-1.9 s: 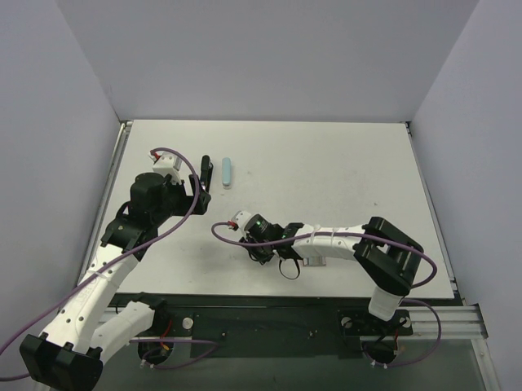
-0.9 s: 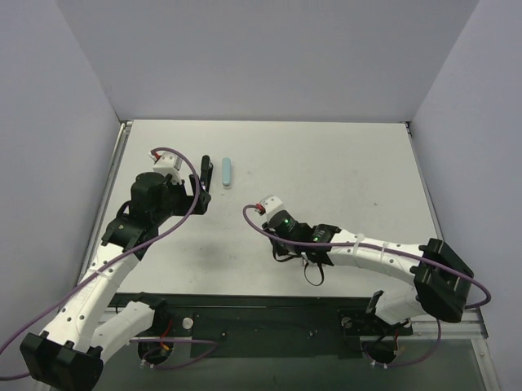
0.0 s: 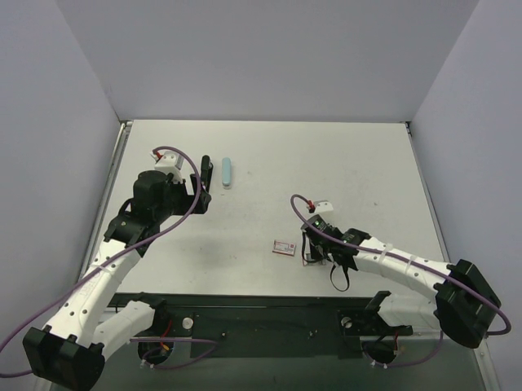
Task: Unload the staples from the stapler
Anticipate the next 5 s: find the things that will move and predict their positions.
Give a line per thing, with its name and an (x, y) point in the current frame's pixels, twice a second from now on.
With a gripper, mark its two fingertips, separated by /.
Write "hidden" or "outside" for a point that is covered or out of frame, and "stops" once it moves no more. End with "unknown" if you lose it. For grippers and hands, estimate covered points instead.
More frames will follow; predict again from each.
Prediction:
robot's left gripper: (185, 196)/(210, 196) (185, 196)/(211, 196) (185, 196)/(211, 196) (185, 196)/(211, 197) (196, 199)/(219, 200) (226, 220)/(246, 225) (244, 224)/(258, 228) (249, 223)/(260, 226) (250, 224)/(261, 226) (252, 225)/(262, 227) (251, 231)/(262, 233)
robot's right gripper: (315, 249)/(316, 249) (317, 253)/(318, 253) (315, 256)/(316, 255) (312, 256)/(317, 255) (313, 249)/(320, 249) (327, 251)/(334, 252) (327, 255)/(332, 256) (322, 255)/(326, 256) (323, 258)/(326, 258) (323, 258)/(324, 258) (320, 257)/(320, 257)

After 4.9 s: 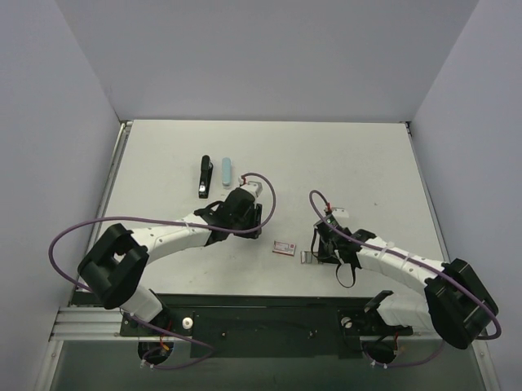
small inner tray of staples: (312, 257) (309, 255) (307, 253) (306, 251) (301, 248) (296, 246) stops
robot's left gripper: (251, 229)/(261, 231) (253, 237)/(262, 239) (257, 238)/(266, 240) (261, 240)/(269, 242) (264, 240)/(271, 243) stops
robot's right gripper: (321, 257)/(321, 257) (318, 255)/(318, 255) (315, 252)/(315, 252) (315, 251)/(315, 251) (312, 247)/(312, 247) (308, 246)/(308, 246) (303, 244)/(303, 244) (300, 243)/(302, 243) (307, 242)/(310, 242) (314, 244)/(314, 244) (303, 241)/(303, 241)

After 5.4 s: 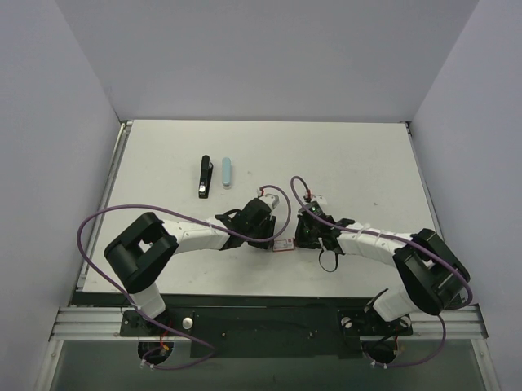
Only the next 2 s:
robot's left gripper: (267, 242)/(274, 244) (267, 242)/(274, 244) (259, 236)/(275, 240) (248, 221)/(272, 227) (227, 200)/(255, 206)
robot's right gripper: (294, 243)/(294, 243) (294, 243)/(294, 243) (302, 234)/(316, 235) (305, 223)/(331, 224) (313, 203)/(342, 205)

